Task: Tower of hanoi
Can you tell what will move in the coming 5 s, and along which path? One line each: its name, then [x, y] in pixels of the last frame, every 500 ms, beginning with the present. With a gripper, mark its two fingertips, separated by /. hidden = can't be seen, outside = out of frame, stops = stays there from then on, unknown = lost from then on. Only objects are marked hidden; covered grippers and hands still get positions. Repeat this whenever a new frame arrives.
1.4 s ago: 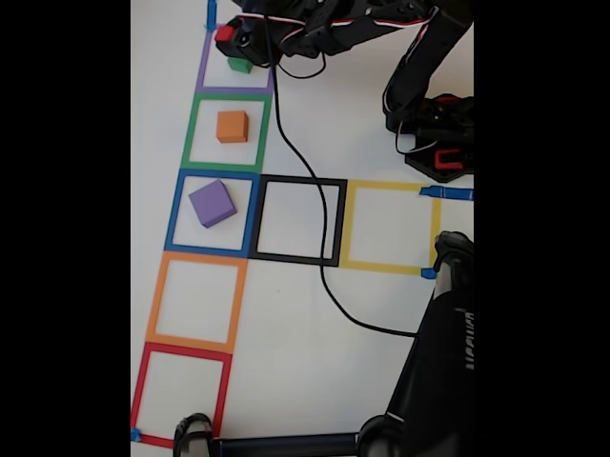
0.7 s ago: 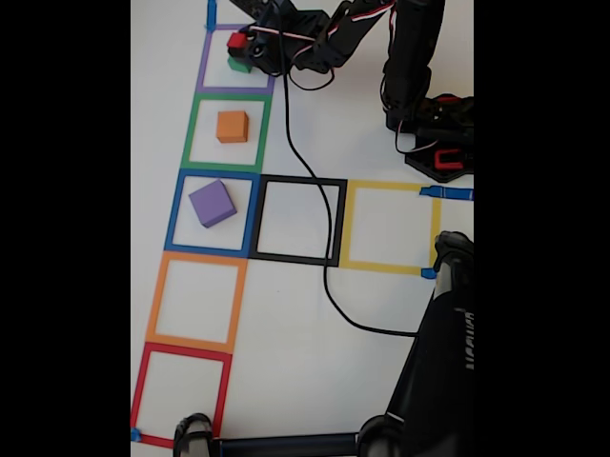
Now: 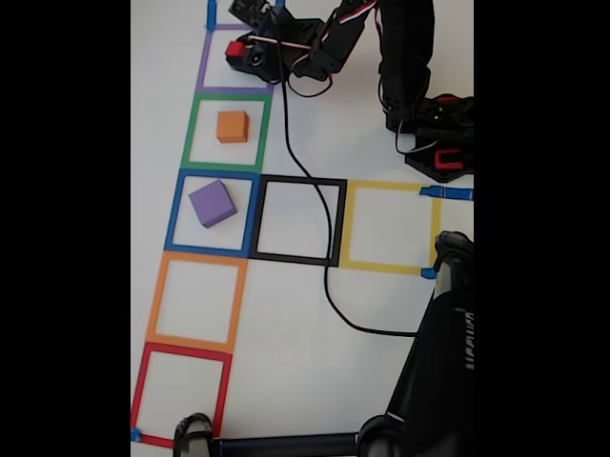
black robot gripper: [235, 40]/[227, 59] [230, 31]/[220, 52] [224, 22]/[212, 45] [225, 13]/[213, 35] [233, 5]/[226, 21] [249, 11]/[244, 26] [258, 31]/[251, 63] [244, 55]/[235, 113] [226, 73]/[221, 134] [226, 85]/[222, 145] [226, 91]/[221, 149]

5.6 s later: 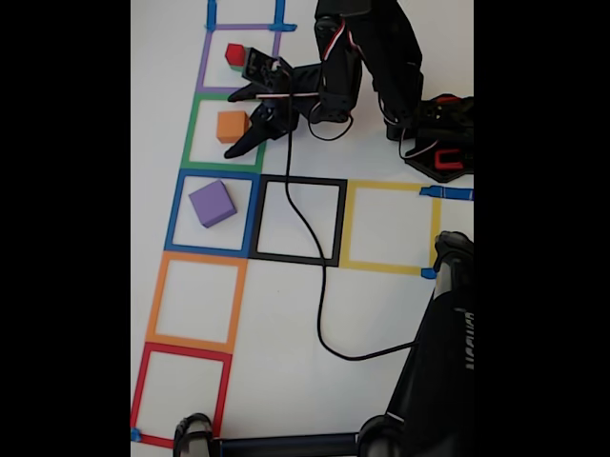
orange cube: [233, 127] [233, 127] [233, 127] [233, 127] [233, 126] [220, 119] [207, 109] [194, 96] [214, 63] [241, 81] [219, 139]
black robot gripper: [228, 99]/[225, 156] [230, 104]/[227, 159] [230, 108]/[227, 157] [229, 108]/[224, 148] [229, 108]/[224, 141] [217, 100]/[212, 135] [203, 90]/[199, 126] [190, 74]/[188, 117] [204, 37]/[213, 90] [232, 54]/[242, 107] [211, 118]/[219, 161]

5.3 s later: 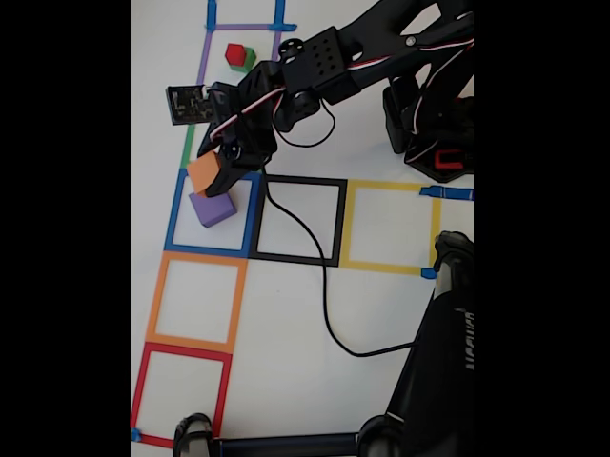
orange cube: [206, 174] [196, 193] [199, 198] [202, 198] [208, 201] stops
black robot gripper: [198, 156]/[206, 194] [188, 174]/[195, 212] [190, 179]/[198, 216] [194, 179]/[201, 216] [199, 184]/[207, 220] [184, 177]/[196, 221] [171, 163]/[183, 207] [174, 113]/[175, 132] [217, 52]/[215, 66] [227, 30]/[220, 47] [236, 9]/[226, 28]

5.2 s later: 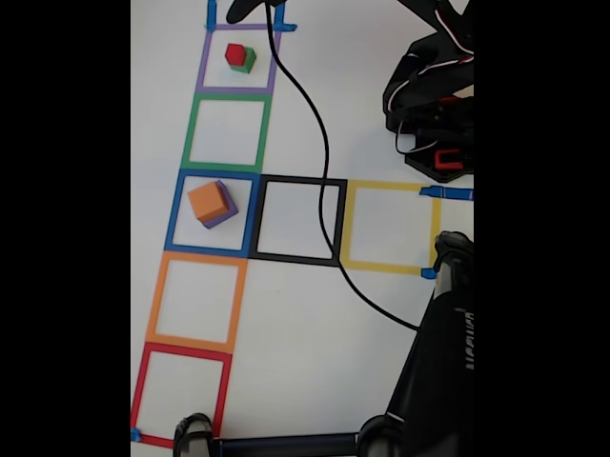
small red cube: [235, 54] [235, 54] [235, 54] [235, 54] [235, 54] [235, 54] [235, 51] [237, 49] [222, 36] [206, 23] [207, 49]
black robot gripper: [240, 0]/[228, 21] [236, 0]/[215, 58] [240, 17]/[217, 68] [241, 32]/[219, 81] [238, 39]/[218, 84] [234, 40]/[216, 77] [234, 40]/[224, 59] [235, 39]/[226, 57] [220, 27]/[212, 47] [205, 16]/[198, 36] [205, 41]/[199, 63]

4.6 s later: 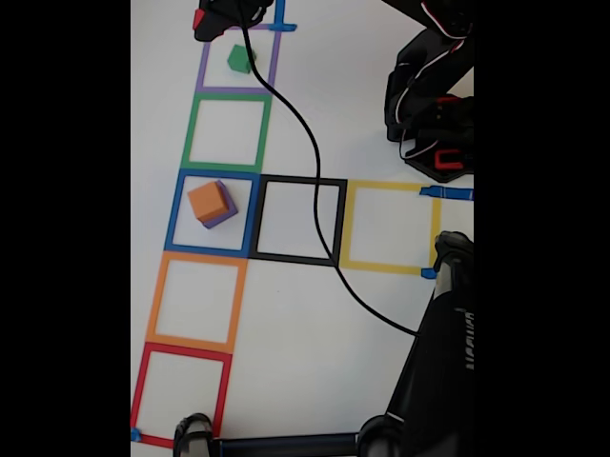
small red cube: [203, 20] [208, 57] [213, 93] [219, 116] [225, 116] [231, 115] [234, 121] stops
black robot gripper: [202, 13]/[195, 34] [206, 48]/[201, 70] [210, 83]/[206, 105] [214, 104]/[210, 127] [220, 104]/[215, 126] [228, 104]/[222, 125] [225, 107]/[220, 142] [195, 73]/[193, 89] [199, 40]/[196, 52] outside outside

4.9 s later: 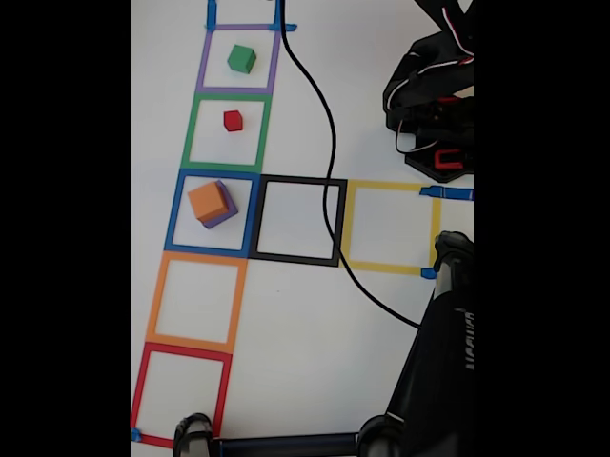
green cube: [242, 59] [242, 59] [242, 59] [242, 59] [242, 59] [242, 59] [242, 59] [242, 58] [243, 55] [232, 53] [208, 23]
black robot gripper: outside outside outside [249, 34]/[227, 82] [248, 38]/[227, 85] [248, 42]/[227, 88] [247, 44]/[226, 88] [247, 45]/[229, 78] [249, 44]/[234, 69] [238, 40]/[223, 67] [212, 11]/[202, 39]

